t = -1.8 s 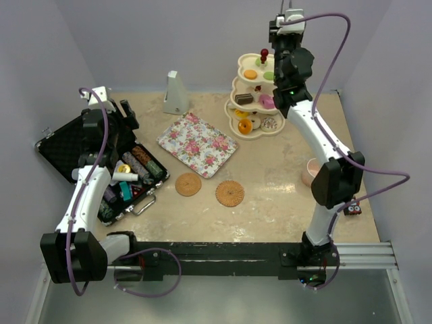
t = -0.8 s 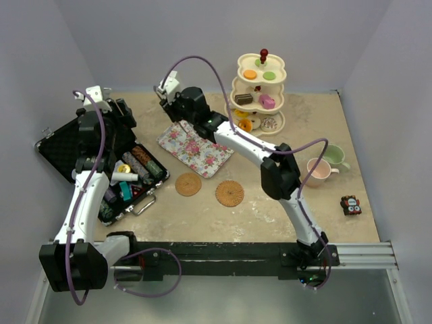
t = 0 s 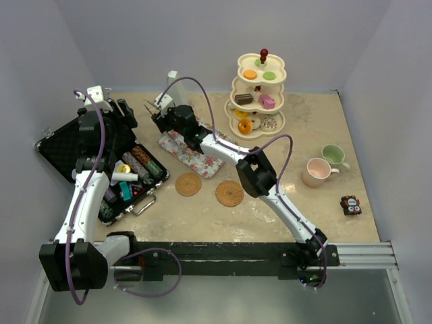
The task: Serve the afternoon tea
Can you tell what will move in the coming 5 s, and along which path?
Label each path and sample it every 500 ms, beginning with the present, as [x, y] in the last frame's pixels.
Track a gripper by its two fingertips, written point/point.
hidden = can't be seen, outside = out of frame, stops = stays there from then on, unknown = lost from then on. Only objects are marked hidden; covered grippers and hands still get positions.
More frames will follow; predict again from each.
metal tongs: [170, 126] [172, 134] stops
round woven coaster: [229, 193] [229, 193] [229, 193] [229, 193] [229, 193] [229, 193] [229, 193] [244, 175] [252, 159] hidden [254, 155]
robot's left gripper: [106, 115]/[131, 109] [106, 115]/[131, 109] [107, 115]/[132, 109] [119, 115]/[143, 112] [126, 116]/[150, 114] stops
robot's right gripper: [153, 120]/[162, 111] [147, 119]/[160, 108] [149, 120]/[163, 108] [179, 85]/[203, 76] [206, 170]/[223, 165] [211, 187]/[228, 184] [215, 194]/[230, 191] [228, 172]/[245, 174] [237, 153]/[255, 155] [222, 151]/[241, 151] [184, 183]/[198, 179]

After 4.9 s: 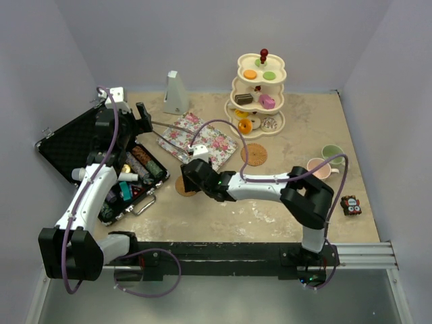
round woven coaster: [188, 184] [188, 184] hidden [235, 190] [246, 187] [246, 187] [249, 185] [271, 175] [278, 162] [279, 156] [278, 155]
robot's right gripper: [186, 181]/[200, 177] [173, 186]/[186, 180] [179, 197]/[192, 191] [222, 189]/[240, 189] [248, 175]/[267, 179] [229, 186]/[248, 185] [228, 185]/[247, 186] [254, 173]/[274, 175] [262, 159]/[281, 162] [261, 153]/[278, 156] [277, 139]/[295, 145]

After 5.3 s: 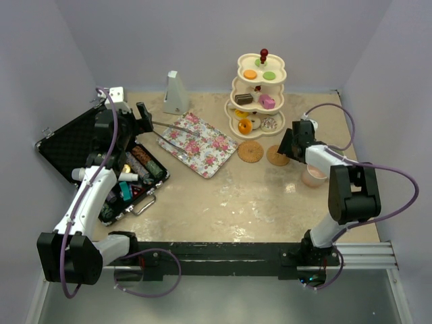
robot's right gripper: [282, 151]/[296, 156] [279, 152]/[291, 157] [279, 152]/[289, 157] [276, 147]/[286, 152] [280, 144]/[293, 151] [276, 154]/[289, 161] [269, 157]/[282, 163] [267, 153]/[280, 159] [285, 129]/[304, 138] [301, 147]/[320, 157] [297, 158]/[311, 164]

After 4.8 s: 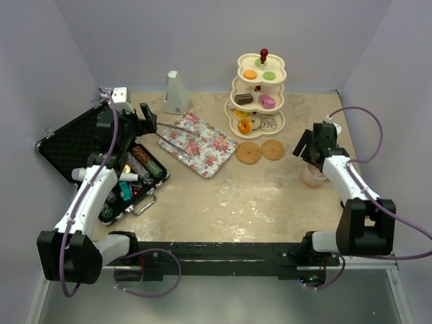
pink cup: [317, 172] [313, 171] [292, 160] [259, 168] [248, 170] [248, 170] [248, 169] [248, 151] [248, 144] stops
robot's right gripper: [298, 153]/[316, 161] [303, 163]/[304, 164] [285, 153]/[286, 153] [247, 164]/[248, 164] [234, 150]/[246, 154] [249, 159]/[262, 162] [257, 169]/[259, 169] [260, 153]/[260, 153] [259, 145]/[259, 146] stops

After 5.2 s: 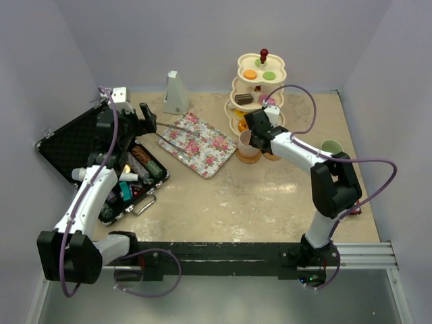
green cup: [329, 154] [329, 154] [329, 154] [329, 154] [329, 154] [329, 154] [325, 151] [317, 145] [313, 142] [311, 143] [299, 143]
robot's right gripper: [257, 141]/[263, 142] [263, 123]/[281, 129] [328, 132]/[344, 146] [335, 140]/[347, 156] [334, 145]/[344, 160] [331, 151]/[338, 161] [334, 155]/[335, 156] [328, 144]/[328, 144] [316, 140]/[326, 144] [321, 142]/[323, 143] [314, 137]/[314, 137]

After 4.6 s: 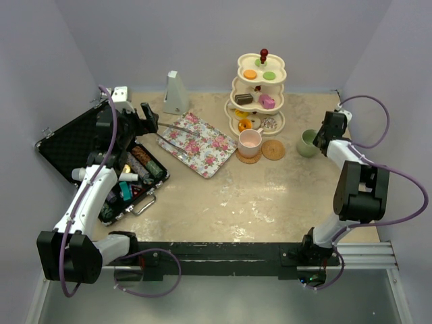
green cup: [310, 143] [295, 143] [279, 142] stops
robot's left gripper: [134, 116]/[157, 115] [134, 116]/[157, 115] [134, 116]/[157, 115] [134, 117]/[157, 115] [134, 117]/[158, 116] [134, 117]/[158, 116] [134, 117]/[158, 116] [134, 117]/[158, 116] [134, 117]/[157, 116] [130, 114]/[154, 113] [112, 107]/[141, 107]
robot's right gripper: [322, 143]/[322, 143] [305, 131]/[305, 131] [287, 137]/[287, 137] [286, 141]/[286, 141] [287, 143]/[287, 143] [287, 143]/[287, 143] [288, 142]/[288, 142] [283, 138]/[291, 142] [281, 118]/[299, 126] [296, 97]/[316, 105] [320, 91]/[345, 96]

